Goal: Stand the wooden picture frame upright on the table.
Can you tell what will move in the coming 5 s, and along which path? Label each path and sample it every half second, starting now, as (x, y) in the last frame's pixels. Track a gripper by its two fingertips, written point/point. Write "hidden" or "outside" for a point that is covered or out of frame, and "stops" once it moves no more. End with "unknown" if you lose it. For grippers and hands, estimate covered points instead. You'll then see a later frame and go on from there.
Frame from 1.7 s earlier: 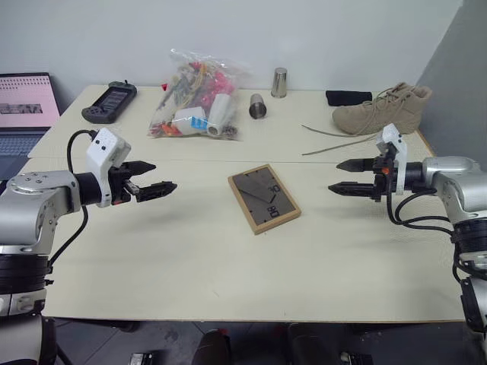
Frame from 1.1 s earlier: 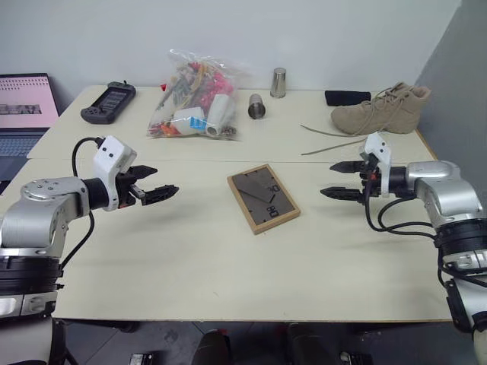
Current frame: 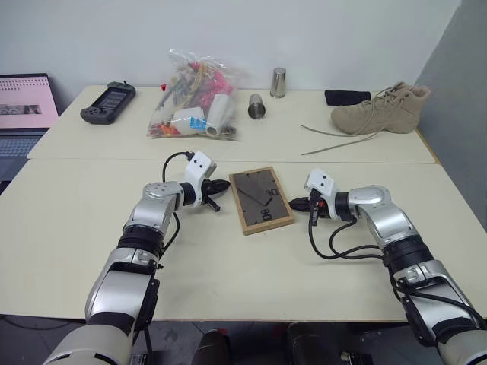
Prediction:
wooden picture frame: (261, 200) (259, 203) (256, 207) (259, 221) (260, 225) (260, 225) (261, 225) (259, 225) (240, 224) (240, 202) (241, 180)
left gripper: (231, 184)/(230, 182) (230, 196)/(229, 194) (230, 208)/(229, 205) (232, 226)/(231, 223) (222, 227)/(221, 223) (223, 229)/(221, 225) (228, 231)/(226, 231) (240, 232)/(233, 238) (250, 235)/(241, 240) (246, 219)/(239, 224) (243, 204)/(238, 208)
right gripper: (288, 204)/(290, 202) (285, 206)/(286, 204) (281, 209)/(283, 206) (285, 219)/(286, 217) (294, 221)/(296, 219) (297, 221)/(299, 219) (296, 221)/(297, 220) (285, 222)/(286, 221) (266, 224)/(268, 222) (277, 204)/(279, 199) (287, 183)/(289, 176)

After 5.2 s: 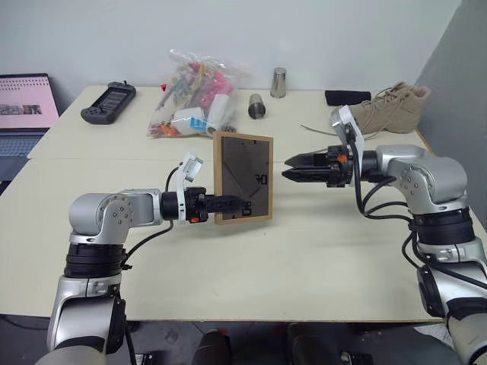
wooden picture frame: (243, 178) (244, 177) (244, 177) (245, 176) (247, 177) (250, 179) (255, 191) (263, 203) (262, 204) (258, 195) (254, 176)
left gripper: (246, 203)/(240, 206) (246, 203)/(240, 206) (246, 202)/(241, 206) (247, 202)/(241, 205) (247, 202)/(241, 206) (249, 203)/(243, 207) (254, 211)/(247, 216) (260, 221)/(253, 226) (260, 220)/(253, 226) (247, 219)/(234, 217) (224, 208)/(205, 193)
right gripper: (281, 173)/(284, 163) (269, 176)/(273, 160) (257, 179)/(263, 158) (246, 179)/(255, 155) (249, 189)/(257, 163) (256, 195)/(263, 168) (275, 181)/(277, 187) (285, 170)/(285, 202) (272, 182)/(276, 198) (265, 186)/(271, 194) (260, 186)/(267, 185)

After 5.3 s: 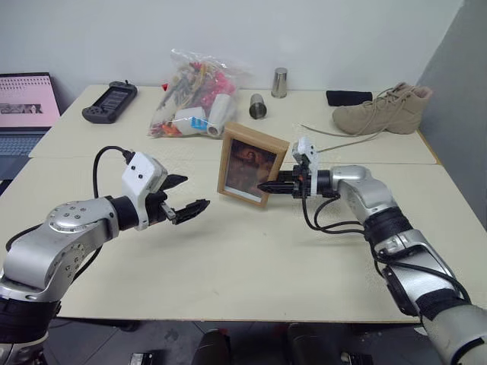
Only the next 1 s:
right gripper: (257, 186)/(264, 179) (257, 188)/(264, 180) (279, 196)/(287, 182)

